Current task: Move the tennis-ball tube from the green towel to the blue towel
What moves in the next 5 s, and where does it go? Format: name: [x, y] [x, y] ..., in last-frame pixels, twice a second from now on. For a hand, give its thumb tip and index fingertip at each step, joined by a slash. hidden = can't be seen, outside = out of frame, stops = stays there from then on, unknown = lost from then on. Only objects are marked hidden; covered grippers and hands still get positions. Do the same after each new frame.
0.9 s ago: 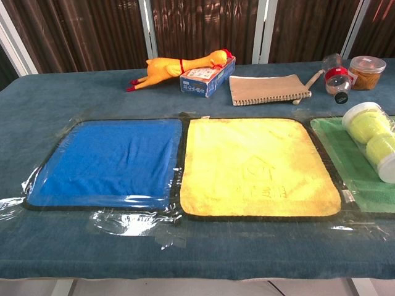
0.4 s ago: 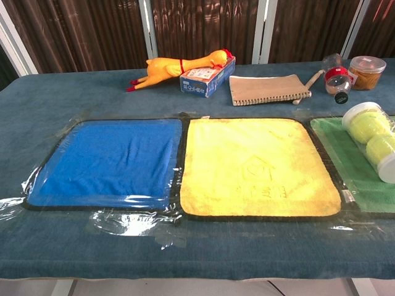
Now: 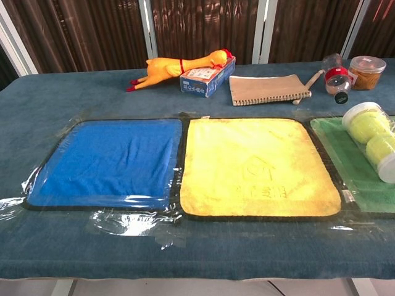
clear tennis-ball tube: [378, 139] [359, 139] [332, 139] [299, 138] [264, 138] [235, 137] [207, 136] [177, 135] [151, 135] [145, 136] [142, 136]
five-fingered robot hand: outside [394, 158]/[381, 137] [369, 157]/[351, 134] [338, 157]/[317, 132] [303, 158]/[282, 134] [273, 154]/[253, 131] [245, 153]/[227, 131] [214, 151]/[198, 127] [193, 153]/[176, 118] [187, 157]/[167, 125] [188, 155]/[167, 123]

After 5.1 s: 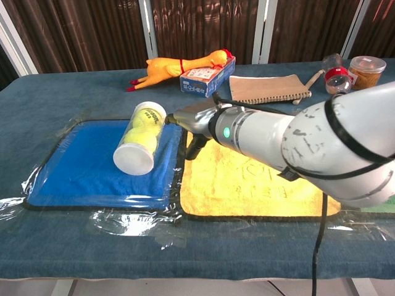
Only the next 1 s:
five-fingered robot hand: [188, 155]/[167, 122] [271, 142]/[251, 99] outside

